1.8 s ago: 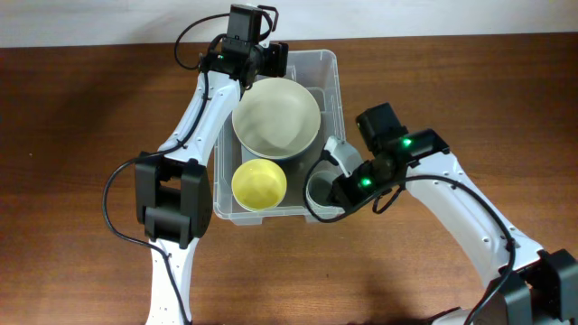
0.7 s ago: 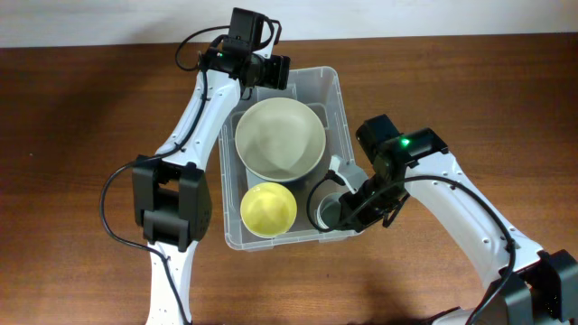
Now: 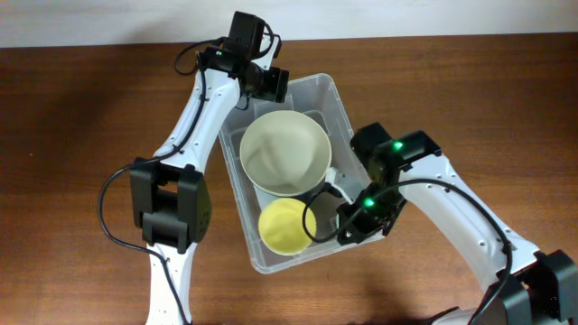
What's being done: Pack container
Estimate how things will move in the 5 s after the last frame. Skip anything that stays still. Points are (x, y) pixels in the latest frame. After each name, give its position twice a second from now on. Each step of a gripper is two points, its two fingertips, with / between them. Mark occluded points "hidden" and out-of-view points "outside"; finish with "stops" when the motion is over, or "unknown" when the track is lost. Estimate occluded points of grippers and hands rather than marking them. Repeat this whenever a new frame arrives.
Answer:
clear plastic bin: (299, 173) (311, 167) (311, 167) (311, 166) (308, 168) (294, 174) (287, 175) stops
small yellow bowl: (287, 226) (305, 219) (305, 219) (305, 219) (300, 221) (274, 226) (263, 226) stops
pale grey-green cup: (355, 220) hidden hidden (374, 203) (369, 208) (343, 230) (331, 237) stops
robot's left gripper: (256, 85)/(286, 90) (261, 74)/(290, 80) (233, 44)/(277, 46) (141, 107)/(187, 90) (109, 114)/(152, 90) stops
robot's right gripper: (340, 243)/(340, 243) (339, 236)/(339, 236) (361, 173)/(362, 173) (425, 154)/(433, 155) (399, 186)/(404, 186) (367, 208)/(372, 207) (370, 195)/(375, 194) (366, 146)/(373, 145) (351, 132)/(358, 130) (347, 120)/(354, 118) (355, 111)/(377, 106)

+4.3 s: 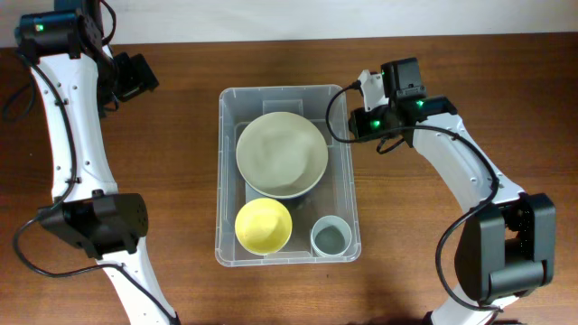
robot's left gripper: (109, 115)/(152, 90) (109, 115)/(152, 90) (126, 82)/(173, 68) (148, 71)/(197, 69) (142, 85)/(194, 83) (110, 88)/(173, 84) (105, 135)/(169, 132) (119, 218)/(178, 214) (127, 235)/(180, 227) stops
robot's right gripper: (348, 125)/(355, 123) (350, 117)/(358, 115) (370, 77)/(402, 72) (408, 88)/(448, 93) (438, 81)/(489, 89) (437, 133)/(488, 141) (435, 167)/(484, 174) (433, 171)/(482, 179) (419, 178)/(469, 184) (412, 182)/(460, 187) (411, 161)/(461, 161)

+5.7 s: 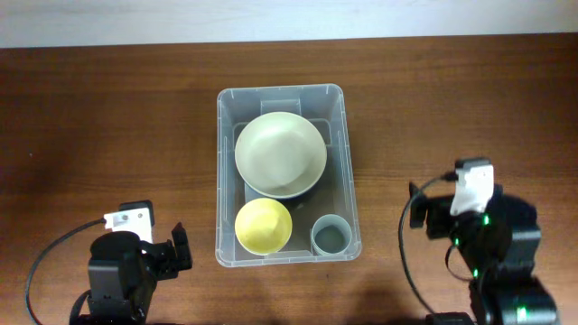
robot's left gripper: (126, 235)/(180, 227) (126, 235)/(180, 227) (126, 235)/(180, 227) (126, 235)/(180, 227) (126, 235)/(180, 227) (126, 235)/(180, 227) (126, 235)/(180, 227) (126, 235)/(180, 227) (126, 235)/(180, 227) (130, 246)/(182, 238) (135, 219)/(186, 214)
robot's right gripper: (411, 185)/(462, 178) (402, 219)/(450, 208) (403, 214)/(453, 203) (404, 195)/(456, 188) (402, 197)/(451, 191) (399, 201)/(446, 194) stops

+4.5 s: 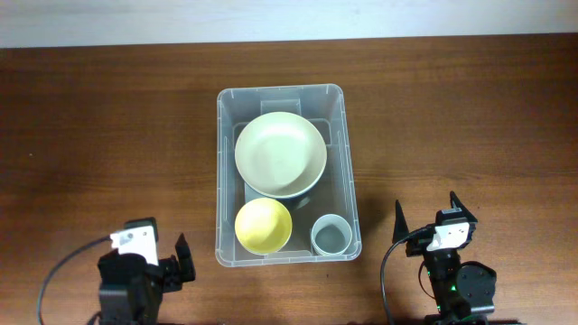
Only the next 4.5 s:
robot's left gripper: (130, 246)/(182, 238) (135, 219)/(186, 214) (149, 201)/(200, 206) (153, 202)/(203, 209) (139, 207)/(190, 205) (130, 211)/(180, 203) stops

